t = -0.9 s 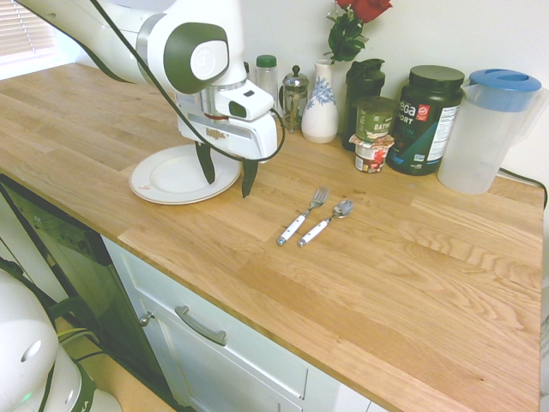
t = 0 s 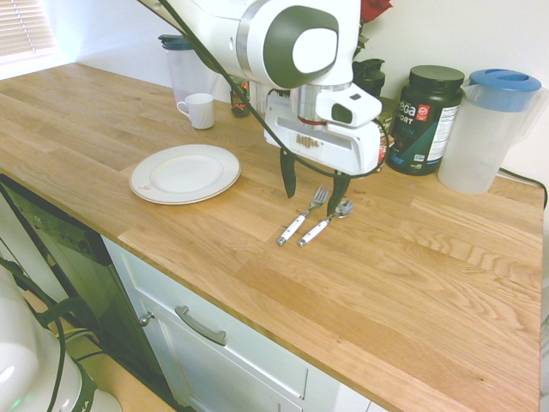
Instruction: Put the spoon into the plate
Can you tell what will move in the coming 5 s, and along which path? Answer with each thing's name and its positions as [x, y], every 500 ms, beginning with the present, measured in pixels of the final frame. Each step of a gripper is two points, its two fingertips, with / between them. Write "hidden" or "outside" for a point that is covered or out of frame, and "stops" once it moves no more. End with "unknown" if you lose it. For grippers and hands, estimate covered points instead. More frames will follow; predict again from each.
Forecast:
white-handled spoon: [326, 223] [326, 223] [326, 223] [329, 226] [330, 226] [321, 185] [240, 126] [187, 142] [181, 160] [183, 167] [185, 169]
robot gripper: [290, 197]/[329, 217] [306, 226]/[344, 247] [308, 232]/[338, 249] [315, 236]/[329, 244] [315, 234]/[325, 239] [308, 194]/[316, 198] [229, 134]/[237, 136] [177, 151]/[184, 153] [172, 168]/[178, 171] [173, 175]/[181, 178] [173, 168]/[186, 172]

